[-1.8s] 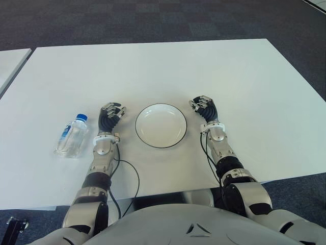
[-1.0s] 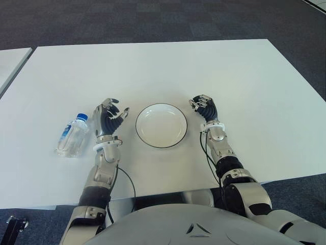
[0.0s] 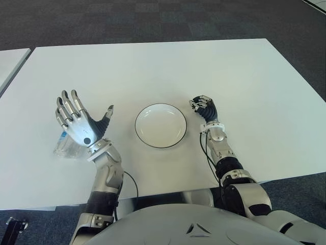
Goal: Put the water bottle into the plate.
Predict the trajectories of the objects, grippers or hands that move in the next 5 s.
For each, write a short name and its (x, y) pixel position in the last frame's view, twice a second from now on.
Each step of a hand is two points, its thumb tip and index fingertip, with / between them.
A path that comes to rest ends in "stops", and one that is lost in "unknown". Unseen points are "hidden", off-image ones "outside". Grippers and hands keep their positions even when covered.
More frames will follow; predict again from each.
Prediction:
clear water bottle with blue cap: (72, 138) (72, 138) (72, 138) (70, 136) (67, 134) (66, 127) (64, 126) (65, 126) (70, 127) (71, 125) (72, 124)
left robot hand: (112, 106)/(74, 91) (101, 113)/(63, 108) (100, 117)/(66, 113) (98, 116)/(65, 112) (95, 115)/(65, 111) (93, 110)/(65, 105) (90, 108)/(61, 104) (88, 107)/(63, 105) (93, 111)/(73, 107) (94, 109)/(75, 106) (95, 108)/(76, 105)

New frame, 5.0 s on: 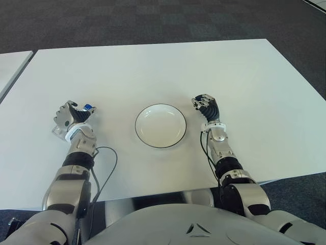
clear water bottle with blue cap: (72, 124) (72, 122) (73, 122) (78, 125) (80, 127) (78, 126) (75, 126) stops
left robot hand: (95, 108)/(76, 105) (97, 108)/(78, 104) (98, 108)/(79, 104) (103, 110)/(82, 104) (106, 112)/(84, 104) (104, 111)/(79, 103) (103, 110)/(75, 101) (101, 109)/(72, 101) (101, 111)/(71, 103) (101, 113)/(71, 105) (102, 115)/(71, 108)

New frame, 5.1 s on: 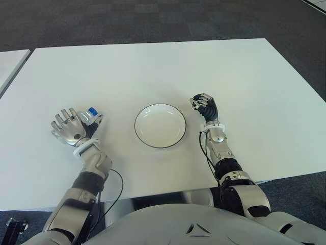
clear water bottle with blue cap: (74, 127) (74, 125) (73, 124) (72, 121) (71, 117) (71, 117) (71, 117) (69, 117) (70, 118) (70, 117) (71, 115)
left robot hand: (102, 115)/(71, 109) (102, 115)/(71, 110) (101, 116)/(69, 111) (97, 112)/(68, 106) (96, 109)/(68, 103) (96, 109)/(69, 102) (96, 109)/(68, 102) (92, 112)/(67, 104) (93, 113)/(68, 106) (93, 112)/(68, 105) (93, 110)/(69, 103)

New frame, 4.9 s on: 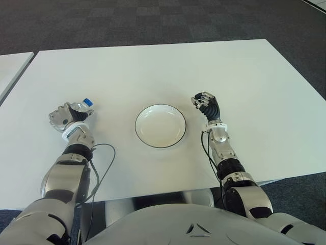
clear water bottle with blue cap: (70, 115) (72, 113) (74, 111) (81, 110) (91, 110) (101, 103) (117, 91) (134, 90) (147, 96) (152, 106) (153, 112)
white plate with dark rim: (161, 126) (161, 126) (161, 126) (161, 126) (161, 126) (161, 126) (161, 126) (161, 126) (162, 127) (172, 135) (180, 143)
left robot hand: (93, 111)/(68, 103) (94, 109)/(70, 101) (96, 106)/(72, 99) (102, 105)/(79, 98) (112, 106)/(89, 97) (123, 100)/(102, 89) (139, 91)/(121, 76) (154, 92)/(139, 74) (166, 101)/(155, 80) (169, 114)/(162, 94) (168, 123)/(164, 104)

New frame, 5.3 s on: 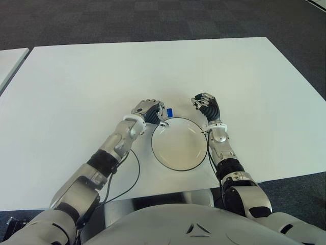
clear water bottle with blue cap: (152, 113) (151, 113) (148, 112) (144, 110) (140, 108) (136, 107) (131, 105) (126, 103) (121, 101) (116, 98) (114, 91)
white plate with dark rim: (179, 144) (179, 145) (176, 140) (173, 135) (171, 131) (167, 129) (165, 127) stops
left robot hand: (168, 125)/(164, 105) (168, 126)/(162, 106) (165, 122)/(158, 103) (162, 118)/(154, 100) (160, 114)/(150, 97) (156, 111)/(145, 94) (151, 107)/(139, 92) (146, 104)/(132, 90) (141, 100)/(126, 88) (137, 96)/(120, 84) (137, 88)/(118, 74)

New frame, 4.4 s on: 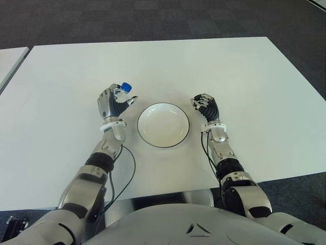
clear water bottle with blue cap: (117, 100) (114, 92) (112, 85) (117, 85) (133, 96) (146, 104) (155, 110) (156, 111) (153, 107) stops
white plate with dark rim: (164, 125) (164, 125) (164, 125) (164, 125) (164, 125) (164, 125) (164, 125) (159, 122) (155, 117) (153, 115) (153, 114)
left robot hand: (137, 97)/(120, 86) (137, 90)/(118, 76) (137, 82)/(116, 66) (143, 84)/(124, 65) (159, 100)/(146, 78) (169, 113)/(162, 90) (174, 121)/(171, 100) (173, 122)/(171, 103) (170, 118)/(167, 100) (169, 116)/(165, 98) (169, 116)/(169, 90)

